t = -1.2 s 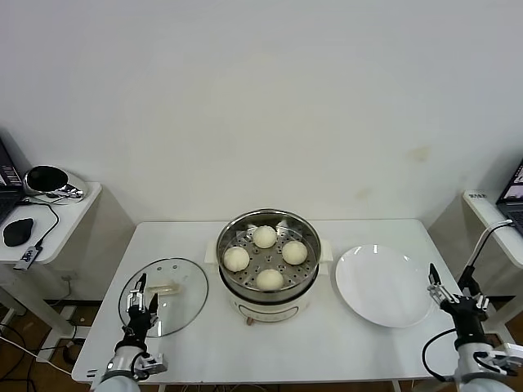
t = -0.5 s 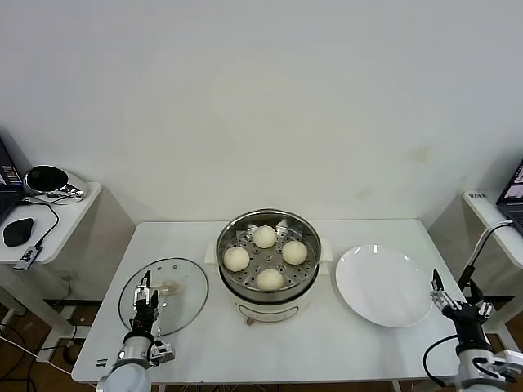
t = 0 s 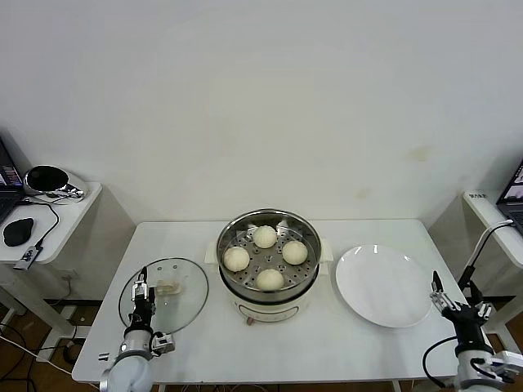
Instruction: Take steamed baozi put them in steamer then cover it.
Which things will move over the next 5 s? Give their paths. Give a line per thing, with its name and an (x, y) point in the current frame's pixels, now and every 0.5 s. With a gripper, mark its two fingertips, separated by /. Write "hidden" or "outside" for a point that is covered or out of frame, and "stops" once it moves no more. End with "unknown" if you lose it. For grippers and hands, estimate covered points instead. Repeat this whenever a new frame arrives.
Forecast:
glass lid with cream handle: (163, 296) (163, 296) (163, 296) (162, 296) (156, 293) (145, 287) (135, 279) (134, 258) (181, 241) (233, 234) (261, 238)
robot's left gripper: (146, 265)/(154, 284) (145, 262)/(154, 281) (147, 258)/(156, 277) (147, 259)/(155, 277) (151, 265)/(155, 272) (146, 269)/(147, 270) (118, 254)/(120, 256) (108, 230)/(110, 232) (156, 209)/(157, 211) (216, 201)/(217, 203) (255, 205)/(255, 207)
robot's right gripper: (467, 278)/(433, 268) (465, 279)/(432, 269) (464, 280)/(430, 270) (466, 280)/(432, 270) (465, 281)/(430, 271) (466, 278)/(432, 268) (459, 278)/(425, 268) (449, 282)/(416, 274) (450, 290)/(416, 280) stops

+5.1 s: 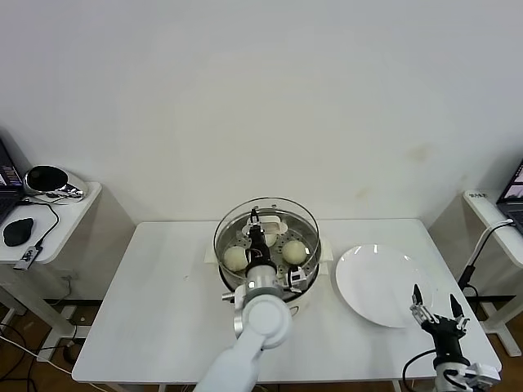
glass lid with cream handle: (266, 239) (268, 246) stops
robot's left gripper: (256, 206)/(256, 208) (260, 212)/(260, 214) (261, 216)/(261, 218) (262, 217)/(262, 220) (260, 219)/(260, 221) (260, 218)/(262, 229) (266, 213)/(272, 237) (253, 214)/(266, 240) (186, 218)/(220, 237) (147, 283)/(184, 290) (140, 305)/(178, 308)
robot's right gripper: (447, 292)/(414, 282) (447, 291)/(413, 281) (445, 291)/(412, 281) (445, 292)/(412, 282) (445, 293)/(412, 282) (445, 292)/(411, 282) (445, 293)/(412, 283) (442, 294)/(409, 284) (417, 297)/(383, 292) (390, 311)/(356, 311) (384, 319)/(350, 320)

